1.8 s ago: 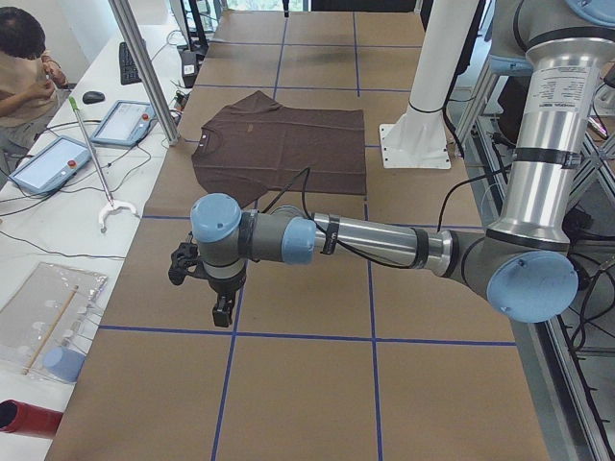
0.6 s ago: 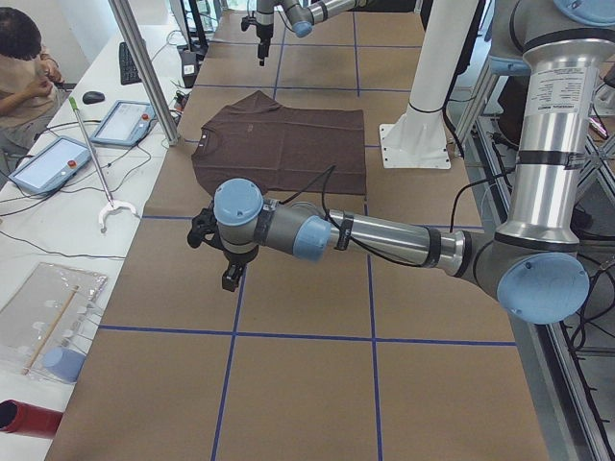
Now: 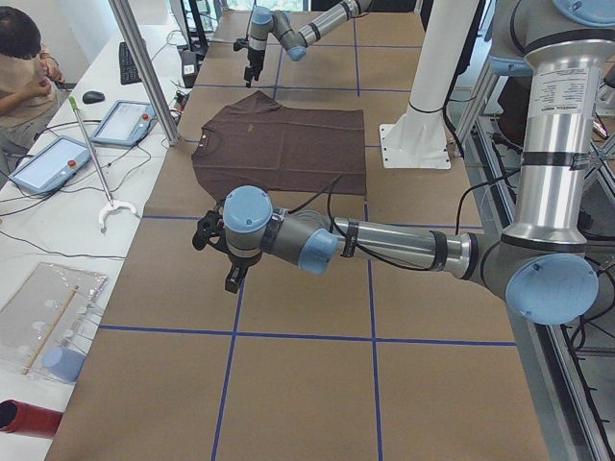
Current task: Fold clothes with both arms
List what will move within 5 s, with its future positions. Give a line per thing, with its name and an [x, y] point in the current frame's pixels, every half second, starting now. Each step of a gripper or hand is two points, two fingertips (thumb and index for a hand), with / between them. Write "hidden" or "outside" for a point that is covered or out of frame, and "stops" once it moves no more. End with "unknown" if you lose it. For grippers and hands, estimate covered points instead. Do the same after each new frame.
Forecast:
robot's left gripper: [236, 285]/[251, 254] [237, 281]/[249, 249] [240, 277]/[252, 245] [242, 276]/[254, 244] [246, 273]/[257, 241] [244, 269]/[256, 237] [219, 241]/[230, 211] [215, 221]/[217, 196] [226, 217]/[224, 198] [227, 216]/[225, 199] [235, 218]/[234, 203]
robot's right gripper: [249, 88]/[257, 81] [253, 92]/[260, 86] [258, 94]/[260, 92] [260, 94]/[260, 94] [250, 101]/[251, 101] [245, 118]/[246, 117] [239, 119]/[246, 112] [241, 94]/[250, 88] [247, 86]/[255, 81] stops

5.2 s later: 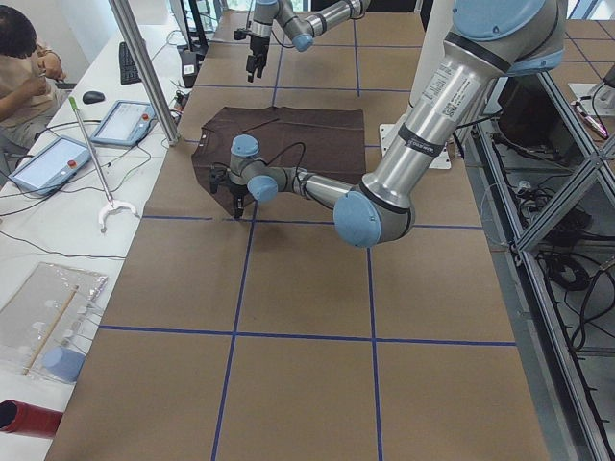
robot's left gripper: [237, 217]/[236, 204] [234, 210]/[234, 204] [230, 187]/[230, 186] [231, 170]/[231, 169] [239, 157]/[239, 153] [263, 146]/[264, 129] [279, 145]/[281, 126] stops
robot's right gripper: [251, 83]/[259, 79] [254, 83]/[262, 78] [255, 82]/[262, 78] [256, 82]/[263, 78] [256, 81]/[263, 78] [273, 85]/[281, 82] [325, 106]/[333, 101] [352, 114]/[362, 108] [355, 114]/[364, 108] [356, 115]/[363, 109] [359, 112]/[360, 111]

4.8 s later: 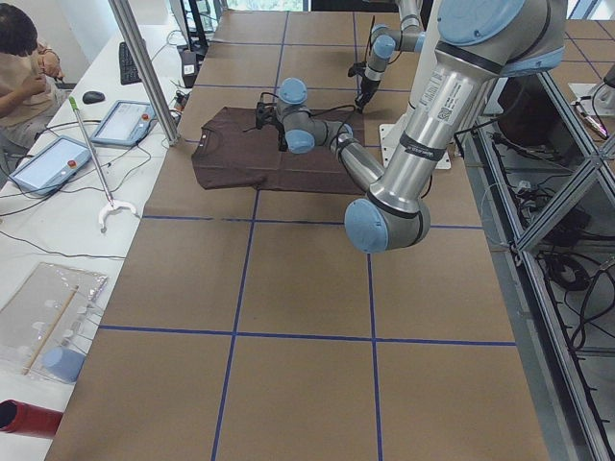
dark brown T-shirt: [280, 150] [280, 150] [280, 150] [280, 150] [280, 150] [280, 150] [288, 147] [295, 145] [290, 145] [278, 147] [266, 148]
robot's left gripper: [281, 148]/[282, 129] [297, 158]/[295, 137] [344, 187]/[337, 170] [361, 193]/[353, 179] [362, 196]/[355, 183] [362, 193]/[359, 187] [370, 178]/[369, 178] [380, 155]/[380, 155] [362, 150]/[362, 149] [305, 154]/[305, 154] [261, 168]/[261, 167]
robot's right gripper: [359, 113]/[360, 112] [358, 109]/[359, 109] [358, 108]/[358, 108] [358, 108]/[358, 108] [357, 108]/[358, 108] [357, 108]/[358, 108] [358, 100]/[359, 100] [367, 88]/[367, 88] [342, 85]/[342, 85] [297, 84]/[298, 84] [267, 89]/[267, 88]

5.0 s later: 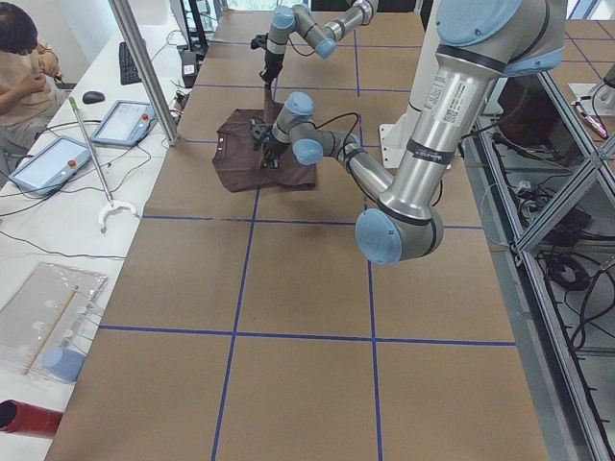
dark brown T-shirt: [266, 148] [264, 149] [262, 150] [262, 150] [262, 150] [262, 150] [262, 150] [267, 148] [282, 143] [305, 137] [328, 132]
human hand on the right: [40, 61]/[42, 71] [40, 61]/[42, 71] [41, 62]/[43, 71] [42, 62]/[45, 72] [44, 69]/[47, 78] [45, 73]/[49, 81] [45, 71]/[48, 80] [45, 70]/[48, 78] stops
robot's left gripper: [263, 167]/[263, 167] [244, 175]/[244, 174] [233, 180]/[232, 175] [231, 174]/[230, 162] [240, 174]/[239, 162] [241, 173]/[240, 160] [241, 171]/[239, 159] [241, 173]/[240, 160] [242, 169]/[241, 156] [263, 156]/[261, 143] [303, 156]/[299, 142]
robot's right gripper: [268, 88]/[268, 88] [254, 97]/[255, 97] [249, 104]/[251, 103] [251, 103]/[260, 98] [288, 103]/[299, 100] [299, 109]/[310, 106] [302, 111]/[309, 109] [305, 108]/[305, 108] [341, 96]/[341, 96] [387, 94]/[387, 94] [371, 89]/[379, 84]

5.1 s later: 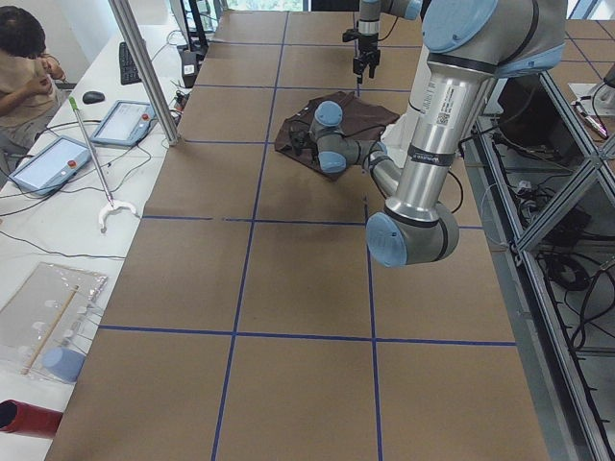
dark brown T-shirt: [333, 131] [333, 131] [333, 131] [333, 131] [333, 131] [324, 134] [311, 139] [302, 143] [292, 148] [286, 150] [286, 150]
robot's left gripper: [312, 162]/[307, 148] [328, 176]/[322, 164] [337, 177]/[330, 166] [343, 179]/[338, 170] [341, 170]/[340, 169] [323, 167]/[323, 167] [259, 161]/[259, 161] [237, 154]/[236, 149] [263, 152]/[261, 138] [265, 158]/[263, 144] [265, 159]/[263, 145]
robot's right gripper: [362, 84]/[371, 79] [333, 68]/[348, 66] [329, 72]/[344, 69] [328, 73]/[343, 71] [328, 73]/[343, 71] [327, 73]/[342, 71] [319, 79]/[334, 76] [313, 96]/[327, 92] [322, 125]/[327, 114] [330, 137]/[329, 122] [336, 138]/[334, 123]

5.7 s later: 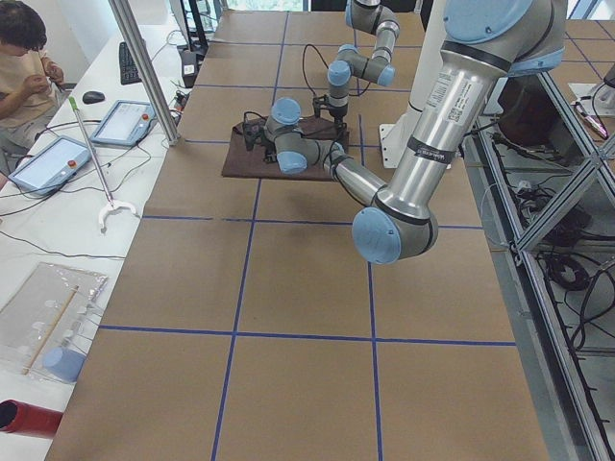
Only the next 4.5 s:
human hand on the left: [43, 77]/[49, 82] [32, 72]/[39, 76] [35, 65]/[42, 70] [38, 66]/[44, 71] [40, 69]/[46, 74] stops
robot's left gripper: [265, 160]/[263, 146] [266, 160]/[263, 146] [267, 156]/[264, 142] [267, 153]/[265, 139] [267, 152]/[265, 138] [267, 150]/[265, 135] [267, 149]/[264, 135] [267, 148]/[265, 134] [308, 153]/[302, 140] [351, 164]/[344, 153]
robot's right gripper: [339, 140]/[337, 124] [342, 128]/[339, 113] [339, 109]/[334, 94] [338, 113]/[337, 98] [342, 125]/[350, 115] [340, 125]/[350, 119] [344, 124]/[347, 122] [345, 122]/[345, 122] stops

